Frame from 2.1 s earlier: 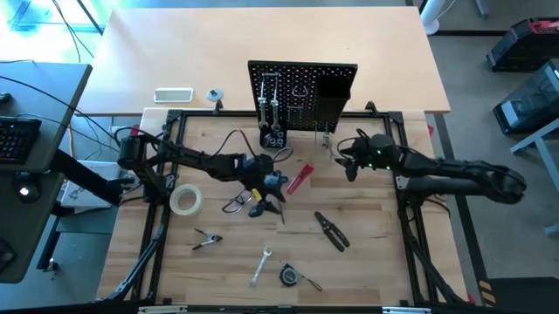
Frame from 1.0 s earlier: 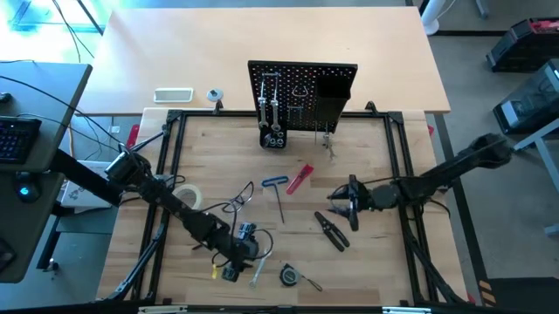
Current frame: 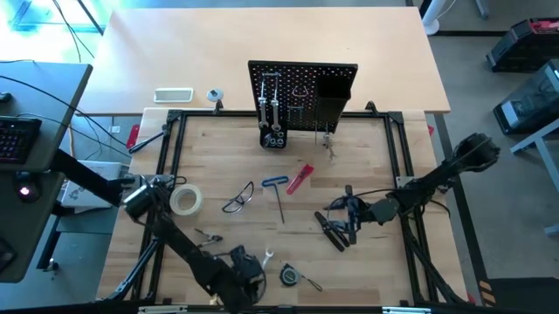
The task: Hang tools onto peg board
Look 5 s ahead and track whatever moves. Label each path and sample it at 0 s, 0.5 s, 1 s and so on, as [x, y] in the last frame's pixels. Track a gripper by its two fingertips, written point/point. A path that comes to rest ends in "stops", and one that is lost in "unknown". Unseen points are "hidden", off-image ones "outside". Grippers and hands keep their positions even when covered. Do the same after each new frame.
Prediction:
silver combination wrench: [261, 268] [267, 261] [289, 240] [306, 228] hidden hidden hidden hidden [317, 164] [313, 151] [305, 141]
robot's left gripper: [257, 265]/[261, 278] [262, 258]/[263, 259] [288, 233]/[288, 233] [303, 228]/[303, 228] [308, 225]/[308, 225] [311, 226]/[311, 226] [310, 226]/[310, 226] [290, 202]/[291, 211] [259, 189]/[262, 198] [257, 187]/[260, 195] [265, 180]/[266, 189]
robot's right gripper: [323, 222]/[322, 210] [325, 229]/[324, 217] [326, 230]/[324, 218] [327, 232]/[325, 220] [317, 236]/[316, 224] [311, 232]/[311, 223] [311, 226]/[311, 226] [312, 215]/[312, 214] [326, 179]/[326, 179] [315, 160]/[315, 160] [304, 153]/[304, 153]

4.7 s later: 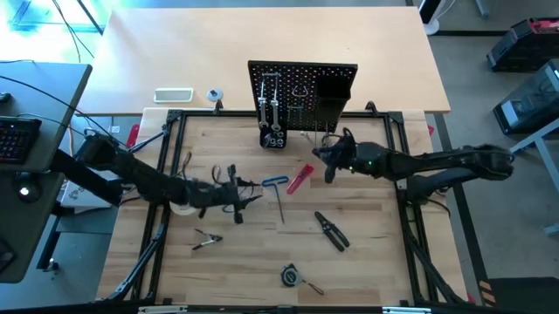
silver combination wrench: [311, 142] [300, 140] [301, 133] [305, 137] [306, 134] [306, 134] [307, 132] stops
robot's right gripper: [312, 151]/[312, 151] [298, 147]/[298, 147] [298, 141]/[299, 141] [305, 145]/[305, 145] [306, 142]/[306, 142] [307, 142]/[307, 142] [308, 139]/[308, 139] stops

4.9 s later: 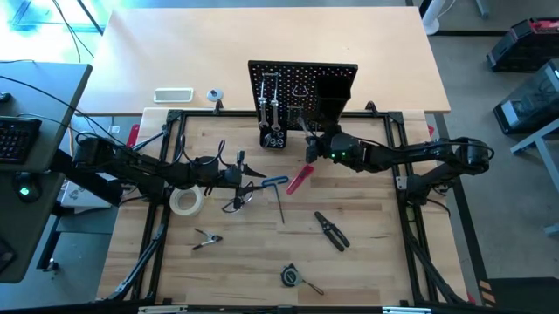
robot's left gripper: [267, 178]/[266, 187] [267, 178]/[266, 187] [267, 179]/[266, 187] [267, 179]/[266, 188] [267, 179]/[266, 188] [267, 179]/[266, 187] [262, 183]/[261, 191] [256, 195]/[253, 203] [265, 197]/[263, 205] [266, 203]/[264, 211] [266, 203]/[264, 211]
robot's right gripper: [306, 138]/[307, 137] [306, 139]/[309, 138] [304, 145]/[307, 143] [327, 162]/[330, 160] [330, 158]/[332, 155] [329, 150]/[331, 148] [326, 160]/[328, 158] [318, 189]/[318, 186] [299, 194]/[299, 190] [292, 194]/[290, 184] [298, 186]/[295, 177]

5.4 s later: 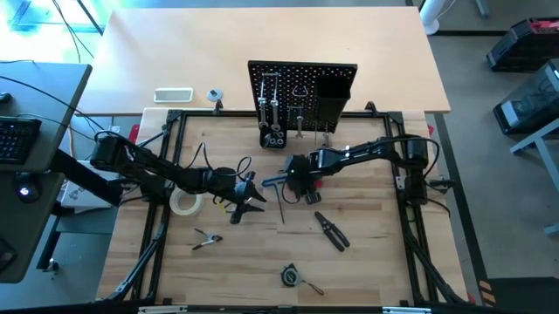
red utility knife: [305, 181] [297, 186] [286, 187] [275, 181] [272, 177] [276, 175] [280, 173] [297, 149] [322, 112] [335, 84] [331, 79]
robot's left gripper: [267, 203]/[264, 211] [269, 200]/[267, 208] [275, 190]/[274, 199] [274, 174]/[273, 184] [283, 172]/[283, 180] [285, 178]/[285, 181] [290, 175]/[290, 178] [294, 173]/[294, 175] [280, 155]/[280, 171] [266, 178]/[263, 193] [252, 182]/[250, 196]
robot's right gripper: [300, 190]/[297, 183] [297, 192]/[296, 191] [281, 191]/[281, 190] [266, 180]/[266, 178] [261, 179]/[261, 177] [265, 176]/[265, 171] [272, 172]/[272, 166] [275, 170]/[275, 167] [307, 123]/[308, 121] [330, 77]/[331, 74] [318, 77]/[318, 75]

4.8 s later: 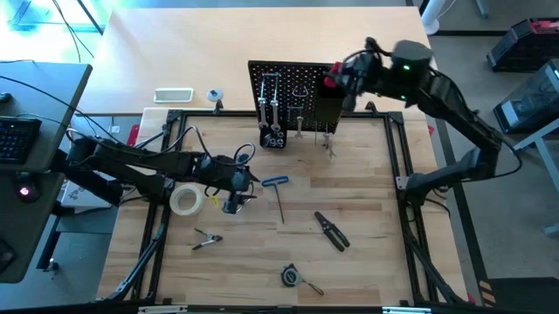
red utility knife: [333, 76] [329, 83] [334, 93] stops
metal spring clamp: [208, 239] [208, 239] [208, 239] [208, 239] [208, 239] [208, 239] [213, 237] [239, 223] [274, 197] [292, 172] [306, 151]
robot's left gripper: [260, 182]/[256, 196] [244, 184]/[243, 198] [240, 191]/[239, 205] [223, 210]/[220, 223] [198, 238]/[195, 250] [197, 243]/[196, 254] [204, 241]/[204, 242] [235, 230]/[235, 231] [274, 195]/[274, 196] [302, 175]/[302, 175] [301, 153]/[301, 154]
robot's right gripper: [324, 72]/[325, 69] [318, 82]/[319, 79] [328, 82]/[332, 74] [338, 104]/[341, 93] [334, 153]/[334, 141] [325, 169]/[324, 157] [333, 178]/[333, 166] [320, 206]/[320, 195] [313, 214]/[315, 204] [316, 212]/[318, 203] [318, 214]/[321, 205]

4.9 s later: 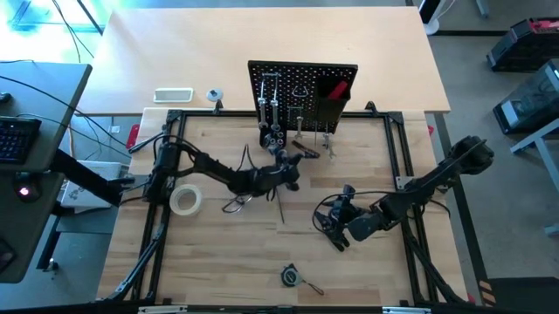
metal spring clamp: [306, 152] [307, 148] [308, 148] [310, 149] [310, 147] [309, 143] [309, 140] [311, 141] [312, 144] stops
robot's left gripper: [301, 156]/[301, 156] [302, 151]/[302, 151] [303, 151]/[303, 151] [304, 154]/[304, 154] [304, 149]/[304, 150] [302, 145]/[302, 145] [300, 141]/[301, 141] [301, 139]/[302, 143] [300, 142]/[303, 152] [301, 149]/[303, 161] [302, 163]/[303, 176]
robot's right gripper: [318, 214]/[321, 205] [318, 214]/[321, 204] [320, 215]/[322, 206] [320, 215]/[323, 206] [321, 214]/[324, 205] [321, 214]/[324, 205] [321, 214]/[324, 205] [321, 215]/[323, 206] [321, 216]/[324, 207] [322, 216]/[324, 207] [324, 229]/[325, 220]

